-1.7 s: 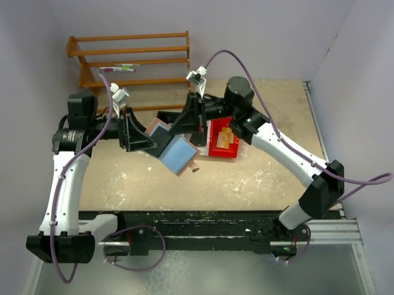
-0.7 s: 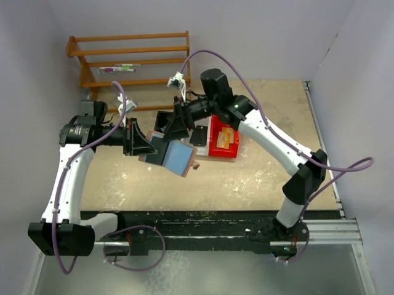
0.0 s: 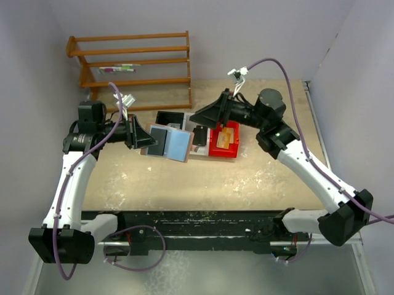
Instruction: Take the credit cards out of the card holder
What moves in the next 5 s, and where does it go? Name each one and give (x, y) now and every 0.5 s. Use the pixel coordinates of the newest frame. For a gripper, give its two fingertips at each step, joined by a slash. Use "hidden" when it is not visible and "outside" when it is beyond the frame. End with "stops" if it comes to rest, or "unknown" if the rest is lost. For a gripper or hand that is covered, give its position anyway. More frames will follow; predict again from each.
pink card holder with blue sleeves: (167, 143) (166, 138) (165, 135) (164, 135) (162, 138) (161, 141) (161, 143) (160, 140) (157, 136) (159, 140) (159, 141)
black card with magnetic stripe: (158, 141) (157, 137) (157, 134) (155, 135) (154, 138) (156, 142) (161, 145) (179, 141) (197, 129) (199, 132) (198, 134)
robot's right gripper: (190, 118)/(194, 113) (169, 134)/(174, 132) (164, 135)/(167, 134) (163, 136)/(163, 136) (161, 137)/(161, 137) (162, 143)/(162, 142) (170, 146)/(170, 146) (188, 138)/(188, 138) (202, 126)/(202, 126) (203, 129)/(203, 129) (197, 132)/(199, 132)

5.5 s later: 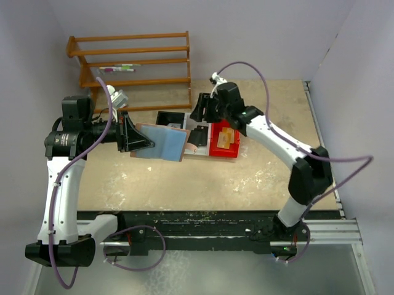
pink card holder with blue sleeves: (160, 142) (159, 144) (161, 148) (169, 150) (173, 148) (175, 148) (173, 146) stops
robot's left gripper: (155, 142)/(155, 142) (155, 143)/(155, 143) (155, 146)/(155, 147) (156, 145)/(155, 151) (155, 144)/(155, 144) (156, 145)/(156, 145) (154, 142)/(154, 142) stops
robot's right gripper: (191, 115)/(203, 116) (169, 123)/(178, 112) (154, 138)/(157, 132) (162, 138)/(162, 138) (173, 137)/(173, 136) (171, 140)/(172, 134) (172, 127)/(181, 114) (159, 125)/(176, 110) (166, 128)/(183, 112) (168, 138)/(181, 119) (162, 136)/(176, 119)

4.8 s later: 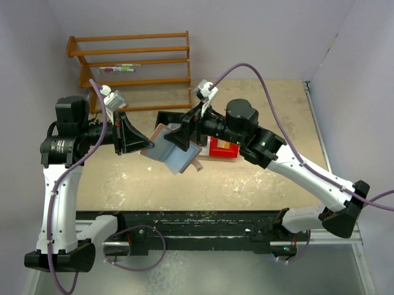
robot's right gripper: (165, 135)/(179, 118) (163, 138)/(176, 121) (167, 142)/(178, 127) (192, 149)/(204, 125) (172, 138)/(184, 119) (166, 144)/(167, 138) (168, 152)/(168, 148) (180, 160)/(178, 135) (166, 150)/(168, 136) (167, 151)/(167, 149) (169, 152)/(169, 149)

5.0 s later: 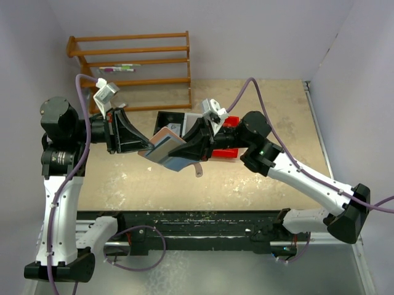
pink card holder with blue sleeves: (169, 149) (168, 148) (167, 146) (170, 150) (171, 154) (168, 157) (166, 153) (165, 146) (161, 133) (163, 130) (163, 130)
black card with chip: hidden (159, 142) (160, 143) (164, 147) (160, 150) (156, 153) (155, 149) (155, 142) (152, 130) (156, 127) (156, 128)
gold credit card: hidden (176, 156) (176, 155) (180, 162) (179, 165) (177, 166) (175, 160) (174, 152) (171, 136) (174, 134) (175, 135)
robot's left gripper: (153, 144)/(153, 144) (152, 138)/(152, 138) (148, 135)/(148, 135) (154, 141)/(154, 141) (154, 139)/(155, 144) (154, 145)/(156, 149) (156, 152)/(156, 153) (156, 145)/(156, 145) (153, 129)/(154, 129) (157, 127)/(157, 127) (157, 128)/(157, 128)
robot's right gripper: (169, 152)/(169, 149) (179, 161)/(176, 141) (181, 141)/(187, 116) (173, 150)/(173, 137) (168, 150)/(168, 149) (161, 149)/(161, 149) (160, 149)/(160, 148) (182, 127)/(191, 119) (177, 132)/(183, 125) (165, 138)/(168, 136) (163, 135)/(166, 134)

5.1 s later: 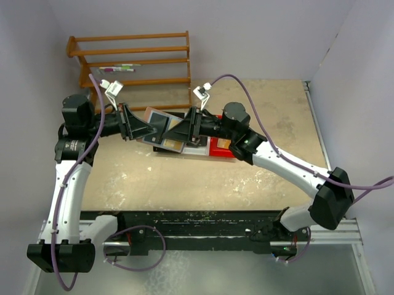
black card with chip: (156, 128) (155, 128) (153, 130) (152, 133) (154, 136) (169, 135) (192, 131) (197, 131) (197, 134) stops
robot's left gripper: (157, 128)/(157, 128) (156, 128)/(156, 128) (156, 130)/(156, 130) (157, 136)/(157, 137) (156, 138)/(156, 138) (156, 136)/(156, 136) (154, 131)/(154, 131) (152, 135)/(152, 136) (152, 137)/(152, 138) (152, 138)/(152, 138) (153, 130)/(153, 130)
robot's right gripper: (163, 134)/(166, 133) (162, 133)/(162, 133) (160, 133)/(160, 133) (158, 135)/(158, 135) (162, 140)/(162, 140) (178, 139)/(178, 139) (204, 135)/(204, 135) (199, 132)/(199, 132) (198, 135)/(199, 135) (196, 134)/(201, 134) (195, 126)/(205, 120)

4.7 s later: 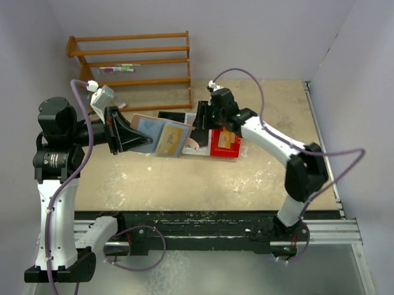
pink card holder with blue sleeves: (160, 136) (160, 128) (159, 121) (159, 127) (156, 132) (152, 146) (151, 164) (151, 156) (155, 150) (156, 159) (160, 162)
gold credit card: (171, 140) (170, 131) (169, 123) (168, 127) (166, 132) (159, 141) (158, 156) (157, 148) (159, 142) (158, 151) (157, 155)
robot's left gripper: (152, 136)/(152, 137) (153, 121)/(153, 121) (153, 123)/(153, 123) (154, 128)/(154, 128) (151, 126)/(155, 135) (150, 133)/(155, 145) (155, 147)/(156, 152) (156, 141)/(156, 141) (155, 131)/(155, 131) (154, 134)/(157, 139) (156, 145)/(157, 149)
robot's right gripper: (194, 124)/(205, 124) (187, 138)/(192, 127) (168, 141)/(169, 134) (169, 142)/(169, 132) (164, 138)/(164, 137) (162, 160)/(162, 159) (161, 165)/(161, 165) (168, 156)/(172, 147) (167, 137)/(167, 134) (163, 142)/(163, 142) (158, 146)/(158, 146)

